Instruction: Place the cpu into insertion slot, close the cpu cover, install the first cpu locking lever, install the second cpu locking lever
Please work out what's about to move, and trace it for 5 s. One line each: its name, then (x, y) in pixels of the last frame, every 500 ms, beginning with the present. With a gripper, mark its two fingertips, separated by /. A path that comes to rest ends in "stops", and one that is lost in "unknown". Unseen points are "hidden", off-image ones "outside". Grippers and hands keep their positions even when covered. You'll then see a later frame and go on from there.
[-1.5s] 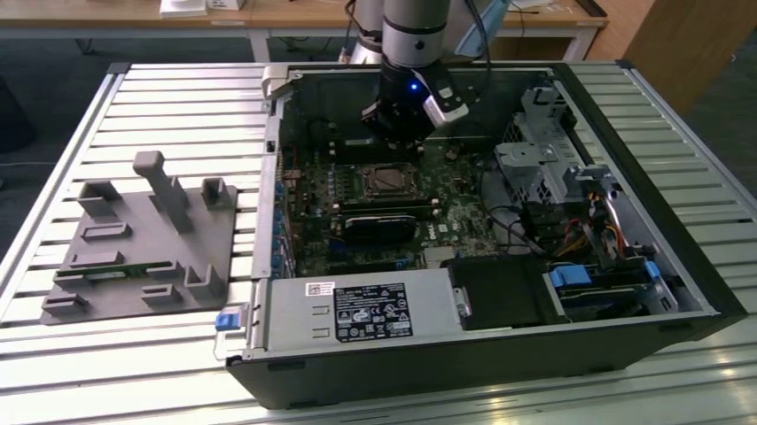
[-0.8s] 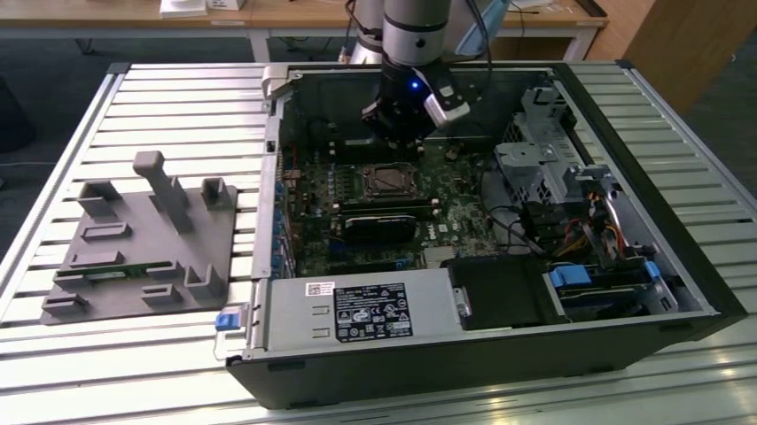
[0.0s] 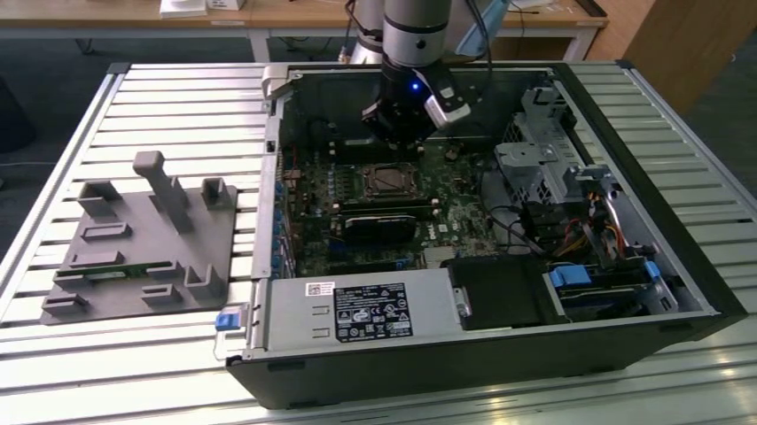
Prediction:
gripper: (398, 165)/(398, 165) (398, 165)/(398, 165) (398, 167)/(398, 167) (399, 168)/(398, 168) (399, 169)/(398, 169) (399, 166)/(399, 166) (400, 162)/(399, 163) (401, 167)/(400, 167) (399, 169)/(398, 169) (400, 174)/(399, 174) (401, 181)/(401, 181)

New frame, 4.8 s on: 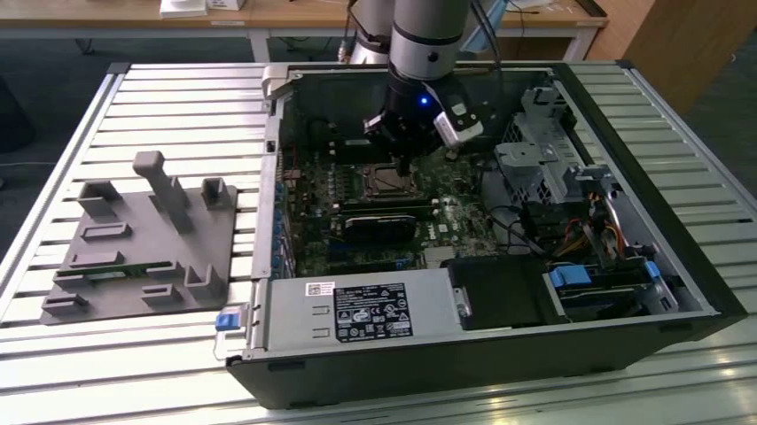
gripper: (400, 179)/(400, 179) (402, 185)/(401, 185) (402, 186)/(401, 186) (402, 186)/(401, 186) (403, 191)/(402, 191) (398, 194)/(397, 194) (384, 195)/(383, 195) (381, 194)/(381, 194) (377, 196)/(377, 196) stops

